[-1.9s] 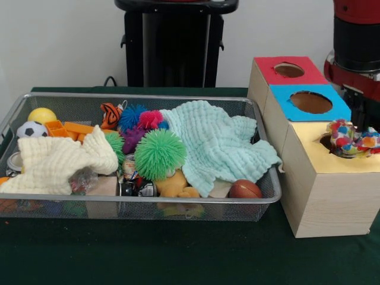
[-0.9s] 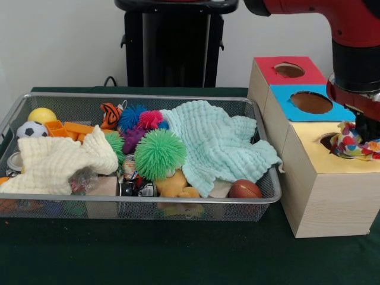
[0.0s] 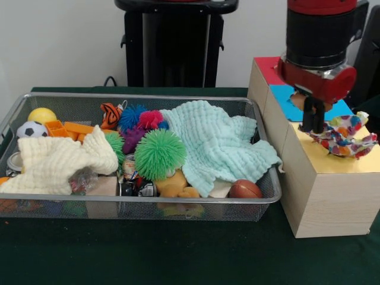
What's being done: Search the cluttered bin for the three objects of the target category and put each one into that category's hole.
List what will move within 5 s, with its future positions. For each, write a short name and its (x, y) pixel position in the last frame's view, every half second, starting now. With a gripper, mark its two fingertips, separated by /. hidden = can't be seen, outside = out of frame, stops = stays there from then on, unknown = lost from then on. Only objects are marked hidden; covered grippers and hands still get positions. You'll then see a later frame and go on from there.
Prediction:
crumpled multicolored paper: (343, 137) (350, 138) (350, 138) (351, 139) (350, 139) (350, 139) (350, 139) (352, 140) stops
gripper: (307, 131)/(307, 131) (268, 169)/(268, 169) (283, 164)/(283, 164) (293, 124)/(293, 124) (310, 96)/(310, 96) (335, 101)/(335, 101) (325, 119)/(325, 119) (316, 144)/(316, 144) (333, 147)/(333, 147) (317, 140)/(317, 140) (336, 142)/(336, 142)

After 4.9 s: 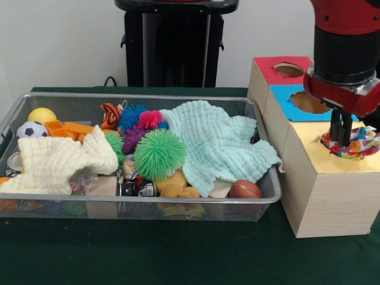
gripper: (334, 141)/(334, 141) (339, 143)/(339, 143) (332, 141)/(332, 141) (311, 150)/(311, 150) (303, 141)/(303, 141) (286, 100)/(286, 100) (322, 67)/(322, 67) (372, 66)/(372, 66) (367, 92)/(367, 92) (342, 118)/(342, 118) (323, 143)/(323, 143)

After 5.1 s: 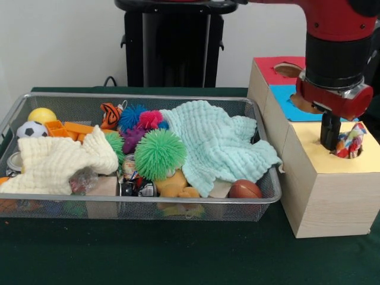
gripper: (324, 143)/(324, 143) (325, 152)/(325, 152) (330, 146)/(330, 146) (336, 98)/(336, 98) (315, 67)/(315, 67) (223, 69)/(223, 69) (165, 80)/(165, 80) (106, 87)/(106, 87) (77, 98)/(77, 98) (44, 121)/(44, 121) (37, 154)/(22, 144)

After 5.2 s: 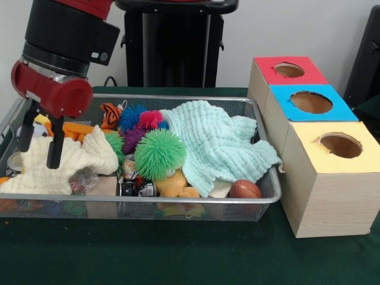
crushed clear plastic bottle: (77, 176) (77, 176) (77, 176) (80, 175) (89, 172) (85, 175) (85, 174) (83, 168) (72, 161) (68, 163) (72, 167)
gripper: (38, 162)/(19, 149) (41, 175)/(22, 162) (35, 196)/(20, 184) (78, 192)/(64, 180) (87, 177)/(72, 166) (89, 170)/(72, 158) (95, 184)/(78, 172) (100, 183)/(83, 171) (70, 162)/(70, 162) (51, 157)/(51, 157) (54, 143)/(54, 143)

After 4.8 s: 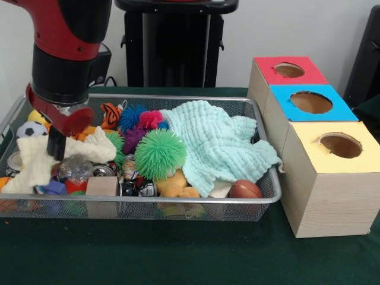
cream cloth: (55, 157) (58, 160) (58, 160) (58, 160) (58, 160) (57, 161) (53, 161) (55, 161) (60, 164) (92, 159) (118, 142)
crushed clear plastic bottle: (70, 166) (74, 169) (74, 169) (74, 170) (73, 171) (71, 174) (67, 176) (68, 176) (75, 170) (80, 174) (82, 175)
gripper: (49, 157)/(49, 157) (59, 131)/(59, 131) (62, 137)/(62, 137) (60, 152)/(47, 140) (53, 161)/(39, 147) (38, 178)/(24, 164) (23, 199)/(13, 185) (24, 199)/(24, 199) (43, 190)/(43, 190) (92, 155)/(92, 155) (125, 113)/(125, 113)

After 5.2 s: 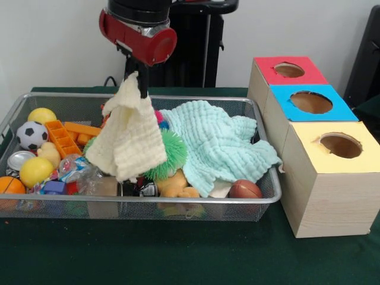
cream cloth: (126, 132) (138, 106) (131, 95) (88, 105) (62, 126) (47, 157) stops
gripper: (126, 99)/(126, 99) (137, 70)/(137, 70) (120, 57)/(120, 57) (63, 65)/(63, 65) (33, 77)/(33, 77) (15, 88)/(4, 71) (7, 85)/outside (16, 78)/(5, 63) (84, 90)/(69, 76) (140, 93)/(122, 81) (171, 91)/(156, 81)

